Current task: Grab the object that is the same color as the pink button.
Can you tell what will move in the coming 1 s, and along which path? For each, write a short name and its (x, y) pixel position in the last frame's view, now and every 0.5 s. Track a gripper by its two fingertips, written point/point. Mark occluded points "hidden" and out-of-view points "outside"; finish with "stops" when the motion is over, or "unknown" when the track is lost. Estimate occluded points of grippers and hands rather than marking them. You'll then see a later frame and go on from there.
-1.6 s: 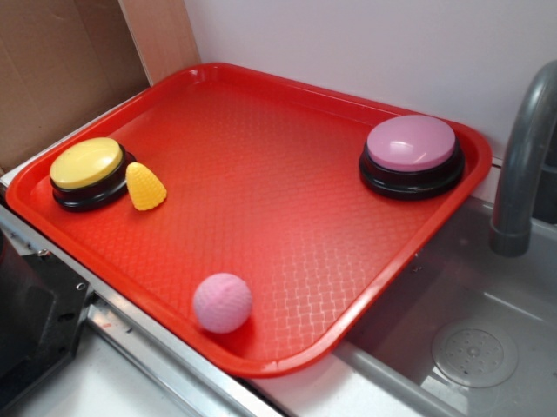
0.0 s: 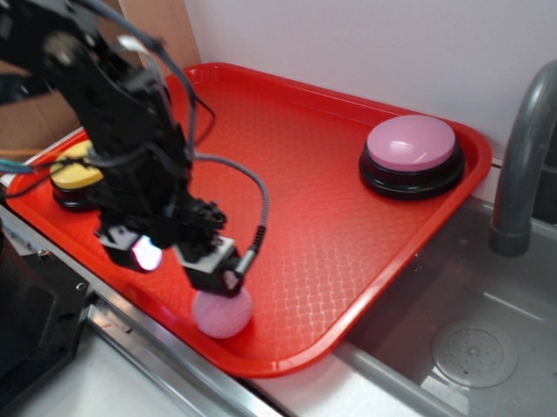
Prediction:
pink dimpled ball: (223, 309) (240, 316) (248, 318)
robot's right gripper: (150, 260)/(217, 275) (206, 306)/(268, 314) (232, 316)/(277, 322)

